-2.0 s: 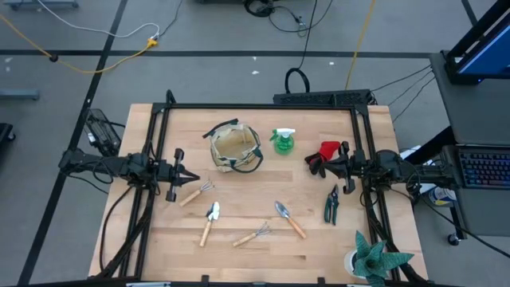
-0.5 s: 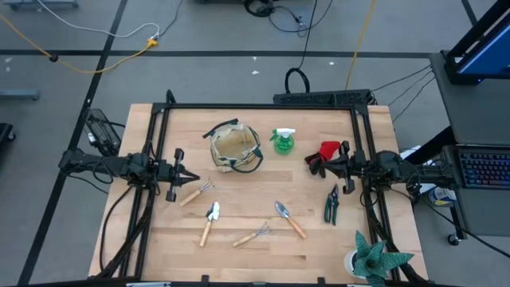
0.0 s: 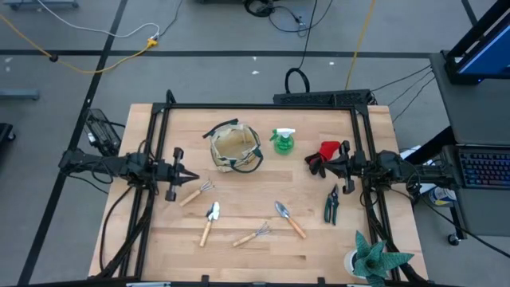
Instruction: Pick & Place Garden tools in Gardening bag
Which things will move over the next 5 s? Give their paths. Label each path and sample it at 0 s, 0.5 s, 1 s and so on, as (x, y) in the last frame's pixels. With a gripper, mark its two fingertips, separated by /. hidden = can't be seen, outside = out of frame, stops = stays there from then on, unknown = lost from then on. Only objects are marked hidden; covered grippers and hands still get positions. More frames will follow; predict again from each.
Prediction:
robot's left gripper: (200, 177)/(199, 179) (197, 175)/(196, 176) (198, 165)/(198, 166) (196, 158)/(196, 160) (201, 148)/(202, 156) (204, 136)/(207, 144) (211, 132)/(215, 139) stops
robot's right gripper: (322, 166)/(322, 166) (329, 155)/(329, 154) (323, 157)/(323, 156) (316, 160)/(317, 152) (313, 146)/(317, 137) (291, 133)/(293, 125) (283, 127)/(285, 120) (281, 128)/(282, 121) (282, 127)/(283, 120) (283, 134)/(283, 127) (280, 134)/(280, 127)

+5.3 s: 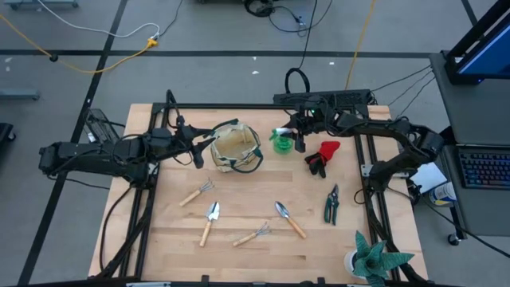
beige gardening bag: (234, 147) (234, 147) (234, 147) (235, 147) (237, 147) (244, 147) (254, 145) (261, 143) (266, 142) (270, 141) (272, 141)
green spray bottle: (283, 141) (274, 136) (266, 131) (256, 132) (252, 137) (257, 139) (265, 140) (272, 140) (277, 139) stops
robot's left gripper: (212, 130)/(216, 138) (214, 134)/(217, 141) (224, 147)/(225, 156) (225, 152)/(225, 161) (223, 159)/(222, 168) (233, 157)/(233, 157) (240, 165)/(240, 165) (245, 155)/(244, 166) (254, 151)/(252, 161) (260, 155)/(260, 155) (260, 150)/(257, 158)
robot's right gripper: (280, 133)/(280, 128) (281, 128)/(281, 125) (282, 118)/(283, 115) (266, 128)/(267, 126) (260, 132)/(261, 130) (263, 135)/(264, 133) (267, 135)/(268, 133) (276, 133)/(277, 130) (280, 131)/(282, 129) stops

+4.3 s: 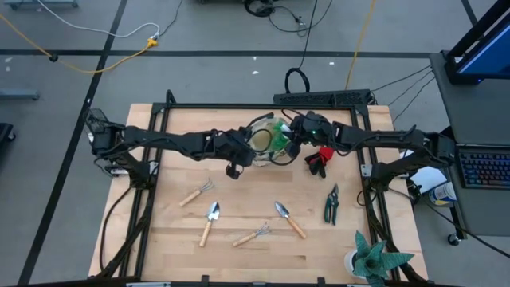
beige gardening bag: (269, 141) (271, 141) (273, 140) (274, 141) (274, 146) (273, 151) (273, 151) (273, 155) stops
green spray bottle: (280, 137) (280, 137) (280, 136) (280, 137) (279, 140) (277, 144) (275, 144) (274, 148) stops
robot's left gripper: (256, 154)/(256, 155) (260, 151)/(259, 154) (263, 146)/(259, 156) (260, 148)/(258, 152) (263, 166)/(263, 166) (266, 169)/(266, 170) (266, 169)/(266, 170) (267, 169)/(264, 175) (267, 166)/(264, 174) (253, 159)/(250, 168) (217, 159)/(218, 167)
robot's right gripper: (283, 131)/(284, 129) (284, 131)/(285, 129) (284, 131)/(285, 129) (284, 131)/(285, 129) (283, 133)/(284, 131) (281, 138)/(282, 135) (276, 133)/(278, 127) (275, 136)/(277, 130) (277, 133)/(279, 126) (277, 160)/(278, 151) (278, 172)/(277, 163)

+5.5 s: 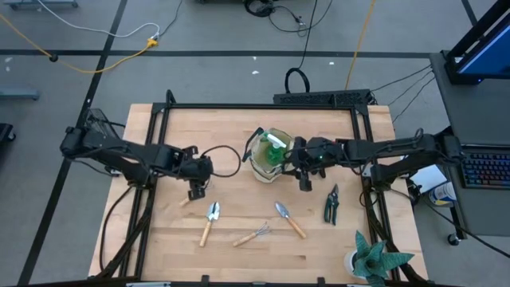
wooden-handled hand rake: (197, 193) (197, 193) (197, 193) (199, 192) (228, 180) (256, 167) (270, 157) (274, 154) (272, 158) hidden hidden
robot's left gripper: (205, 173)/(206, 180) (193, 186)/(196, 192) (194, 192)/(196, 198) (201, 190)/(202, 193) (232, 175)/(232, 179) (258, 165)/(257, 169) (270, 155)/(269, 157) (276, 146)/(276, 149) (275, 160)/(275, 163) stops
robot's right gripper: (283, 171)/(282, 163) (293, 165)/(294, 157) (292, 165)/(293, 156) (292, 165)/(293, 156) (286, 168)/(286, 160) (283, 167)/(283, 159) (283, 156)/(283, 147) (286, 150)/(287, 141) (286, 150)/(287, 141) (286, 151)/(287, 143) (285, 156)/(285, 147)

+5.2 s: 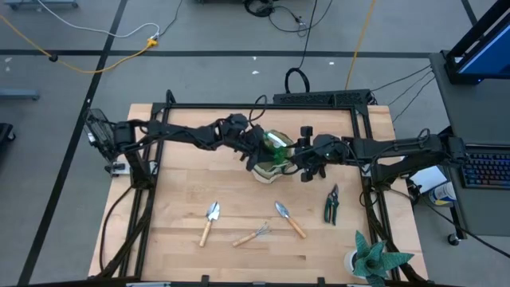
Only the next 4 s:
wooden-handled trowel: (210, 223) (210, 223) (210, 223) (210, 223) (210, 223) (210, 223) (218, 213) (233, 196) (247, 179)
robot's left gripper: (275, 155)/(275, 160) (262, 154)/(261, 159) (236, 171)/(237, 176) (221, 197)/(223, 201) (213, 212)/(216, 215) (205, 225)/(209, 228) (208, 227)/(212, 230) (217, 213)/(219, 215) (243, 182)/(244, 185)
robot's right gripper: (285, 156)/(285, 148) (286, 168)/(285, 160) stops

